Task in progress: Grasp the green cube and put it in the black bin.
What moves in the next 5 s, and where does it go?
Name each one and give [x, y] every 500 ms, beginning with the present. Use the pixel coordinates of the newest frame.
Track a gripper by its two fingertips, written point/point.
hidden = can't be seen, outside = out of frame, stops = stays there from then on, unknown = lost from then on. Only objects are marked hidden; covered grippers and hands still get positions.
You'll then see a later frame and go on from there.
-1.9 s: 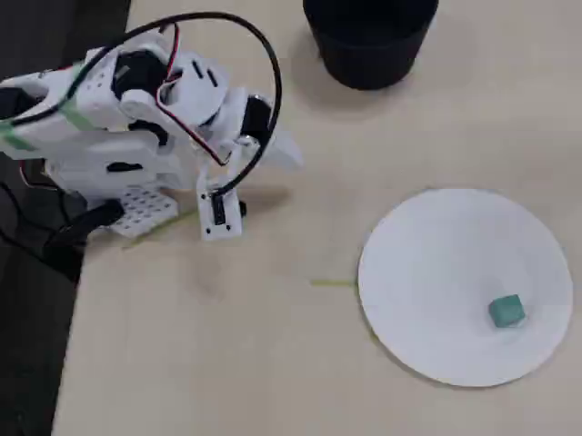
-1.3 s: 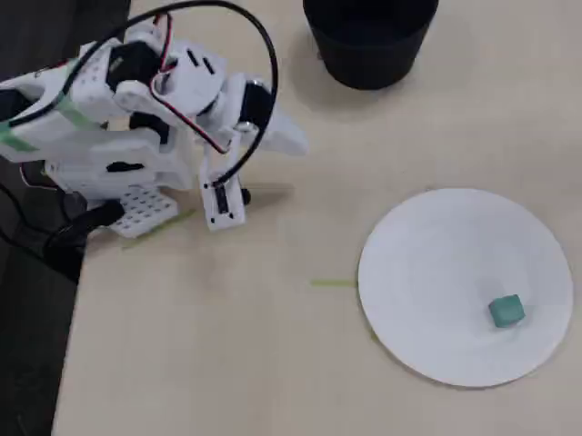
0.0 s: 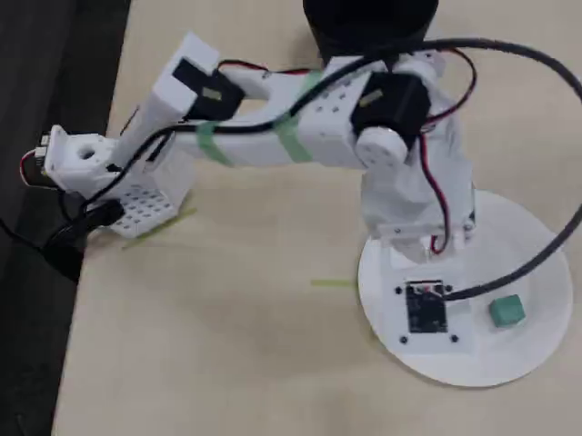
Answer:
green cube: [507, 311] hidden hidden hidden [507, 311] [507, 311] [505, 311] [499, 311] [501, 306] [566, 239] hidden
white robot gripper: [424, 263]/[435, 261] [458, 276]/[486, 265] [478, 288]/[523, 270] [480, 302]/[540, 281] [485, 314]/[552, 292] [484, 318]/[553, 292] [483, 321]/[544, 302] [484, 320]/[520, 308] [487, 315]/[518, 305] [557, 252]/[580, 233] outside

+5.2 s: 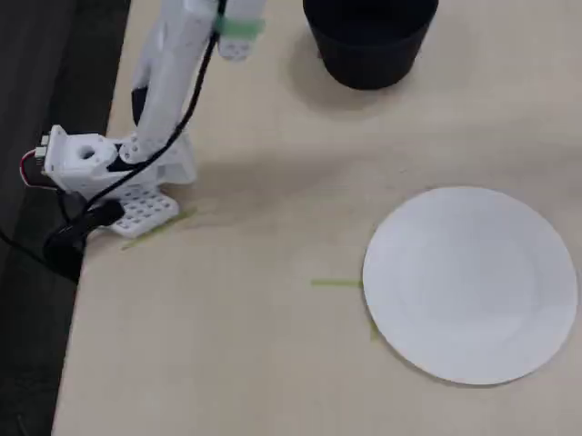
green cube: hidden hidden hidden hidden hidden [393, 35] [396, 50] stops
white robot gripper: outside outside outside outside outside outside [374, 40]/[391, 20] [346, 115]/[350, 107] [315, 137]/[318, 130] [304, 148]/[307, 141] [301, 148]/[305, 141]

